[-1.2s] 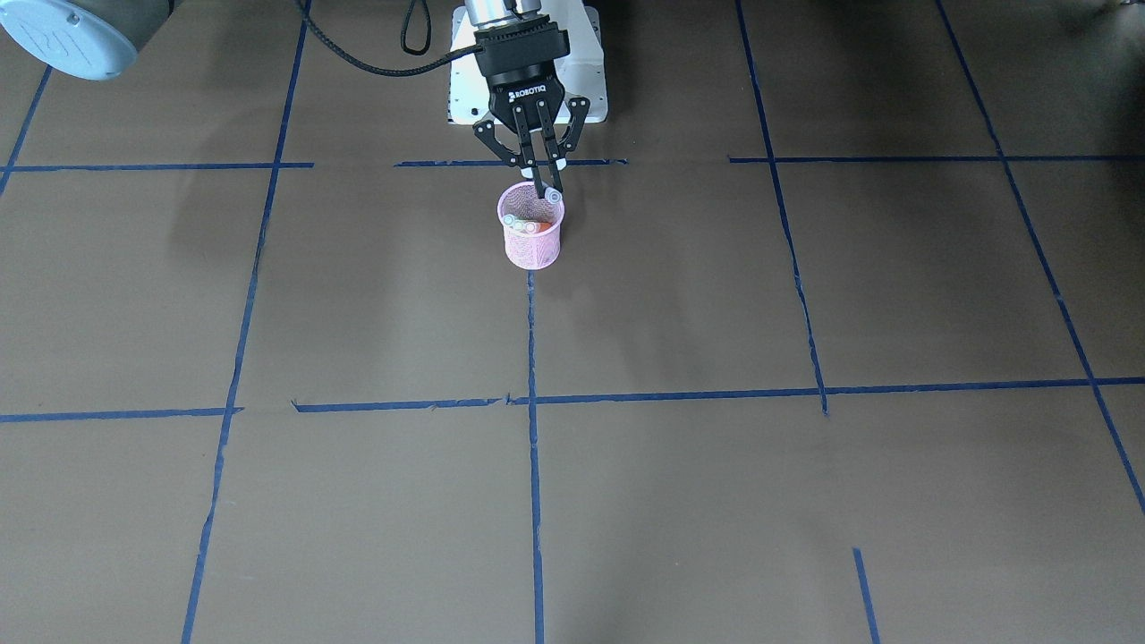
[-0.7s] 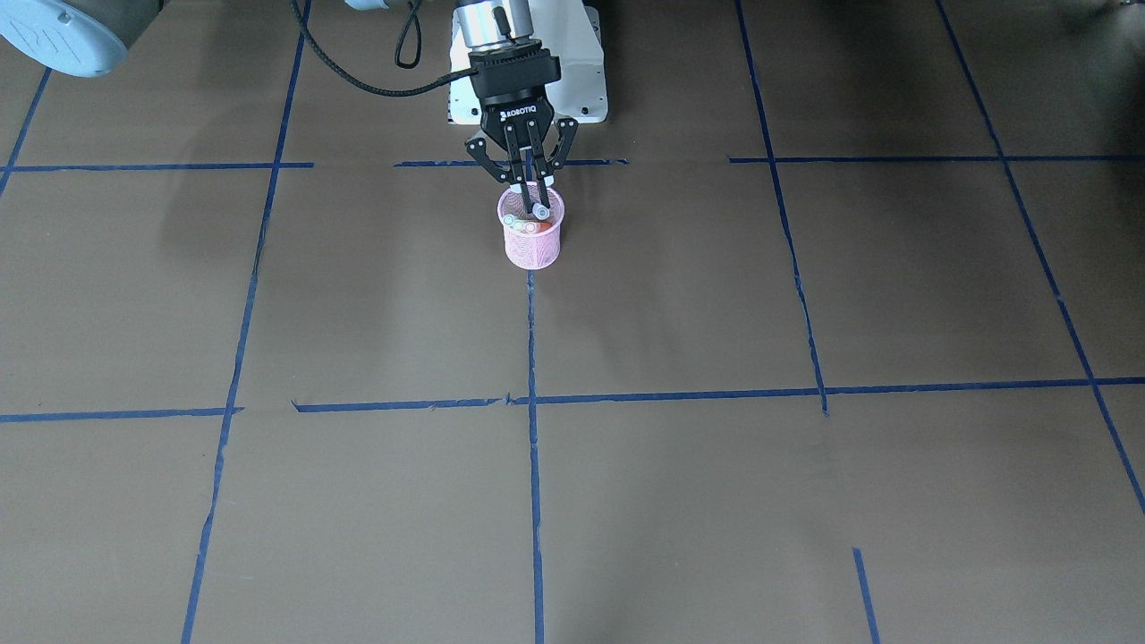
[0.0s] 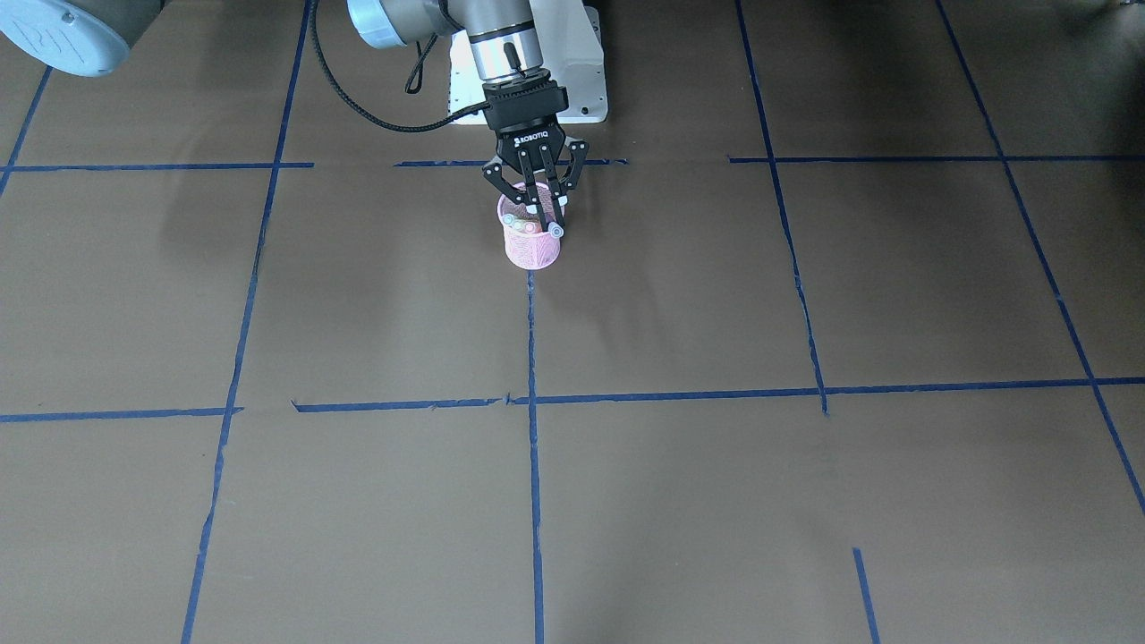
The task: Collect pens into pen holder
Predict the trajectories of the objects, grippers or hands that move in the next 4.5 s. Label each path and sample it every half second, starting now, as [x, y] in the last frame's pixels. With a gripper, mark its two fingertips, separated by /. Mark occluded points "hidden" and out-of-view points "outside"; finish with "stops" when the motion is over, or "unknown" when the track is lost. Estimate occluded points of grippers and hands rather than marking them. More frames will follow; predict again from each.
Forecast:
robot's right gripper: [560, 228]/[548, 231] [578, 215]/[532, 229] [569, 190]/[499, 210] [462, 224]/[386, 238] [254, 270]/[167, 288] [16, 331]/outside outside outside outside outside

